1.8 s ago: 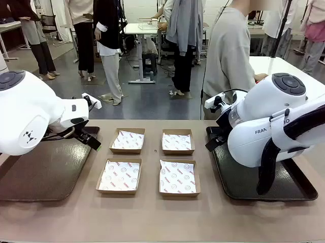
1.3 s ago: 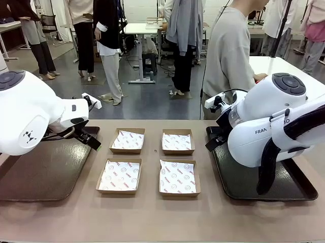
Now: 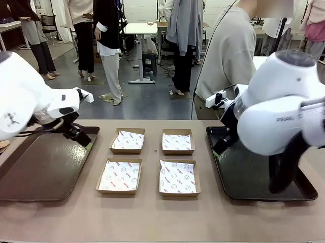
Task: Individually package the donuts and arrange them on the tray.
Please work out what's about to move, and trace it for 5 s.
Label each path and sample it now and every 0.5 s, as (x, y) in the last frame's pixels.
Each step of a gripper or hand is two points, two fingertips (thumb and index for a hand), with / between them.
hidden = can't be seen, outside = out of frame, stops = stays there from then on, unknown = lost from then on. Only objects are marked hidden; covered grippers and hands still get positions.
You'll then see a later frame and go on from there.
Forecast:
small black serving tray: hidden (268, 87) (254, 83) (234, 86) (199, 88) (175, 90) (151, 93) (149, 96) (147, 100) (145, 103) (149, 100)
yellow frosted donut: hidden hidden (244, 83) (218, 82) (184, 80) (164, 82) (143, 83) (140, 86) (137, 90) (135, 93) (138, 90)
red glazed donut: hidden (261, 82) (243, 76) (228, 77) (203, 79) (183, 82) (164, 85) (162, 87) (161, 90) (159, 93) (163, 90)
white-drizzled sprinkle donut: hidden hidden hidden (234, 87) (189, 88) (164, 89) (138, 91) (136, 95) (133, 99) (132, 103) (136, 100)
chocolate crumb donut: hidden hidden (262, 78) (245, 82) (210, 88) (186, 91) (161, 94) (161, 97) (160, 101) (159, 104) (163, 101)
hand on the left: outside (262, 90)/(265, 94) (256, 89)/(259, 94) (219, 87)/(222, 93) (170, 81)/(169, 89) (146, 85)/(143, 90) (122, 88)/(117, 92) (119, 92)/(113, 96) (115, 96)/(110, 100) (112, 101)/(107, 104) (116, 97)/(111, 101)
hand on the right: outside (262, 78)/(267, 77) (249, 73)/(254, 73) (245, 77)/(249, 78) (223, 85)/(227, 85) (202, 89)/(206, 90) (181, 94)/(185, 96) (181, 97)/(185, 98) (181, 99)/(185, 101) (181, 102)/(185, 104) (184, 99)/(189, 101)
robot's left gripper: (90, 147)/(73, 136) (63, 164)/(46, 153) (63, 164)/(46, 153) (61, 138)/(51, 144) (0, 100)/(17, 125) outside outside stops
robot's right gripper: (232, 140)/(215, 153) (262, 155)/(244, 170) (258, 152)/(240, 166) (260, 142)/(250, 133) (308, 132)/(324, 105) outside outside stops

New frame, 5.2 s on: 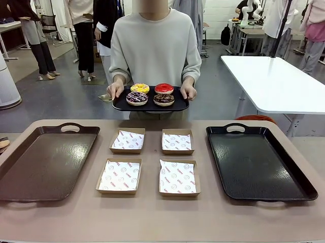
small black serving tray: (151, 99) (157, 96) (158, 95) (158, 95) (158, 95) (159, 95) stops
yellow frosted donut: (140, 89) (146, 87) (147, 86) (147, 86) (147, 85) (148, 85) stops
red glazed donut: (164, 89) (170, 87) (170, 86) (170, 86) (170, 86) (172, 86) stops
white-drizzled sprinkle donut: (137, 99) (144, 96) (145, 95) (145, 95) (145, 95) (146, 95) stops
chocolate crumb donut: (164, 100) (170, 97) (171, 97) (171, 97) (171, 96) (172, 96) stops
hand on the left: (117, 96)/(112, 100) (124, 94)/(119, 97) (125, 93)/(121, 96) (125, 93)/(121, 96) (126, 92)/(121, 94) (127, 92)/(122, 94) stops
hand on the right: (185, 98)/(190, 99) (191, 96)/(196, 97) (191, 95)/(196, 97) (191, 95)/(196, 97) (191, 94)/(196, 96) (192, 95)/(196, 97) (193, 95)/(197, 96) stops
robot's left gripper: outside outside/(1, 135) (70, 121)/(52, 132) (100, 155)/(76, 156) (106, 167)/(82, 166) (113, 175)/(89, 174) (117, 178)/(93, 176) (117, 178)/(93, 176) (117, 178)/(93, 176) (116, 176)/(91, 175) (111, 177)/(101, 177)

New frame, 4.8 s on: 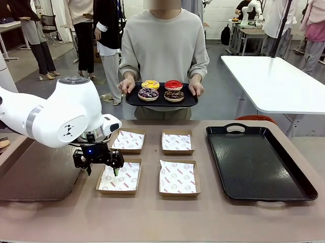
paper-lined cardboard box: (119, 176) (119, 176) (121, 176) (121, 175) (123, 150) (126, 122) (128, 112) stops
white-drizzled sprinkle donut: (148, 94) (148, 93) (147, 93) (147, 93) (146, 92) (145, 91) (146, 92) (147, 93) (147, 90) (140, 86) (132, 110)
hand on the left: (129, 92)/(124, 94) (128, 92)/(124, 93) (128, 92)/(123, 93) (127, 91)/(123, 92) (126, 90)/(122, 91) (126, 89)/(122, 90) (138, 86)/(132, 89) (158, 85)/(154, 90) (154, 83)/(154, 90) (152, 84)/(142, 85) (144, 107)/(136, 112)
robot's left gripper: (116, 175)/(92, 175) (115, 177)/(99, 177) (109, 177)/(105, 177) (107, 176)/(107, 176) (104, 156)/(104, 156) (110, 116)/(110, 116) (113, 108)/(113, 108) stops

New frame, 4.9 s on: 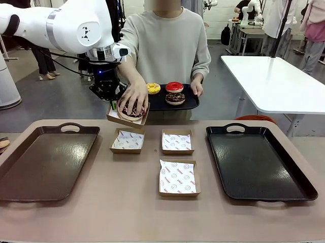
paper-lined cardboard box: (128, 112) (129, 112) (129, 113) (127, 112) (112, 112) (72, 118) (54, 132) (50, 141) (49, 146) (45, 154) (41, 161)
small black serving tray: (164, 97) (162, 98) (160, 99) (157, 99) (157, 98) (160, 97) (164, 95) stops
yellow frosted donut: (152, 89) (150, 89) (148, 90) (144, 90) (144, 90) (148, 89) (151, 87) stops
red glazed donut: (174, 88) (173, 88) (171, 89) (167, 90) (168, 89) (171, 88) (175, 87) (176, 86) (175, 86) stops
white-drizzled sprinkle donut: (132, 110) (132, 111) (131, 112) (130, 112) (117, 112) (79, 119) (60, 133) (56, 142) (56, 147) (52, 154) (47, 161)
hand on the left: (146, 108)/(138, 114) (136, 99)/(128, 104) (125, 91)/(119, 94) (123, 92)/(117, 94) (123, 94)/(118, 96) (127, 95)/(122, 97) (131, 92)/(126, 94) (131, 91)/(127, 93) stops
robot's left gripper: (114, 108)/(113, 108) (114, 108)/(113, 108) (114, 108)/(113, 108) (114, 108)/(113, 108) (96, 104)/(96, 104) (53, 114)/(53, 114) (37, 129)/(37, 129) (34, 141)/(33, 141) (34, 141)/(33, 141) (33, 141)/(33, 141) (29, 150)/(29, 150)
robot's right gripper: outside outside outside outside (311, 151)/(312, 125) (263, 125)/(245, 104) (227, 138)/(202, 127) (220, 153)/(193, 146) (221, 156)/(195, 148) (221, 156)/(195, 148) (221, 160)/(193, 158)

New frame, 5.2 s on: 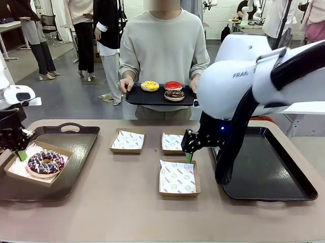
paper-lined cardboard box: (39, 164) (41, 167) (42, 170) (44, 173) (45, 174) stops
paper-lined cardboard box: (179, 178) (179, 178) (179, 178) (179, 178) (179, 178) (179, 178) (179, 178) (178, 178) (176, 175) (179, 144) (182, 113)
white-drizzled sprinkle donut: (46, 164) (47, 167) (49, 170) (51, 173) (51, 174) stops
robot's left gripper: (23, 160)/(22, 160) (21, 165)/(21, 165) (25, 170)/(25, 170) (29, 169)/(29, 169) (32, 169)/(31, 169) (40, 170)/(24, 169) (43, 168)/(20, 167) (43, 165)/(18, 164) (44, 165)/(19, 165) (29, 145)/(12, 155) outside
robot's right gripper: (217, 163)/(189, 161) (214, 173)/(186, 172) (210, 182)/(183, 182) (210, 184)/(183, 184) (210, 183)/(184, 180) (199, 184)/(193, 183) (195, 183)/(195, 183) (195, 183)/(195, 183) (194, 177)/(194, 177) (200, 148)/(199, 148) (204, 110)/(204, 110)

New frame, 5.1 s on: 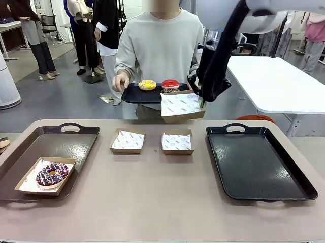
paper-lined cardboard box: (183, 106) (180, 109) (178, 108) (178, 108) (178, 108) (178, 109) (178, 109) (183, 107) (202, 116) (228, 132) (249, 145)
small black serving tray: (158, 94) (158, 92) (158, 93) (158, 94) (158, 95) (157, 97) (156, 98) (153, 99) (153, 98) (156, 97) (157, 96)
yellow frosted donut: (147, 85) (147, 84) hidden (148, 86) (147, 87) (146, 89) (145, 90) (142, 90) (142, 90) (144, 89) (145, 88)
chocolate crumb donut: (171, 94) (170, 92) (170, 93) (167, 81) (171, 93) (175, 105) (176, 107) (181, 106) (199, 116) (224, 133) (245, 146)
hand on the left: (126, 87)/(120, 91) (154, 90)/(160, 89) (164, 94)/(173, 94) (163, 85)/(174, 82) (161, 98)/(172, 98) (162, 105)/(172, 105) (133, 95)/(133, 101) (119, 93)/(114, 98) (121, 94)/(116, 97) (123, 93)/(118, 96) (124, 92)/(120, 95)
hand on the right: (192, 90)/(196, 93) (192, 89)/(195, 92) (191, 90)/(194, 93) (192, 90)/(195, 93) (192, 90)/(195, 93) (190, 91)/(193, 94) (189, 92)/(192, 95) (187, 93)/(191, 95) (187, 93)/(191, 95) (189, 93)/(193, 96) (191, 94)/(195, 96)
robot's left gripper: outside outside outside outside outside outside outside outside outside (36, 86)/(20, 102) (81, 104)/(61, 112)
robot's right gripper: (203, 107)/(202, 107) (197, 110)/(197, 110) (196, 107)/(195, 107) (196, 108)/(196, 107) (196, 108)/(196, 108) (196, 108)/(196, 108) (196, 108)/(196, 108) (196, 108)/(196, 107) (238, 100)/(238, 100) (267, 127)/(266, 127) (269, 150)/(268, 150)

